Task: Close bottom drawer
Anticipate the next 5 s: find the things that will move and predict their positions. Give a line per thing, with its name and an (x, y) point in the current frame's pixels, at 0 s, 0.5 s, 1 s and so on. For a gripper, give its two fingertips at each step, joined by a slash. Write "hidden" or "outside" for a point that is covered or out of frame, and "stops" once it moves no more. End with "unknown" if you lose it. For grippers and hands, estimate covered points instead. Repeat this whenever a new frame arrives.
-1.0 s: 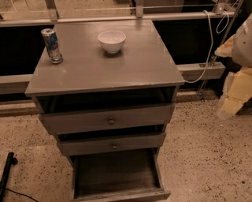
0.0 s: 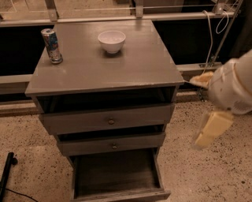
robot gripper with yellow fingers: (190, 81)/(195, 148) (180, 99)/(188, 160) (167, 117)/(172, 177) (144, 141)/(150, 196) (138, 145)/(143, 200) (138, 146)/(142, 199) (140, 149)/(143, 198) (137, 161)/(140, 200) (133, 173)/(136, 200) (132, 181)/(135, 200) (133, 184)/(136, 200)

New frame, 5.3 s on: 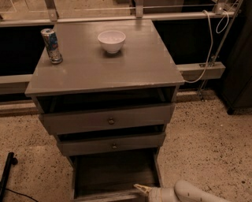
grey wooden drawer: (118, 177) (118, 177) (118, 177) (118, 177) (117, 175) (116, 170) (115, 164) (115, 161) (115, 160) (114, 156) (114, 154)
robot gripper with yellow fingers: (134, 185)/(136, 200) (135, 198)/(136, 200) (136, 200)/(136, 200) (135, 200)/(136, 200) (134, 198)/(134, 200) (132, 188)/(132, 190) (131, 178)/(130, 180) (129, 171)/(128, 174) (128, 170)/(128, 172) (130, 164)/(129, 167) (131, 162)/(131, 164)

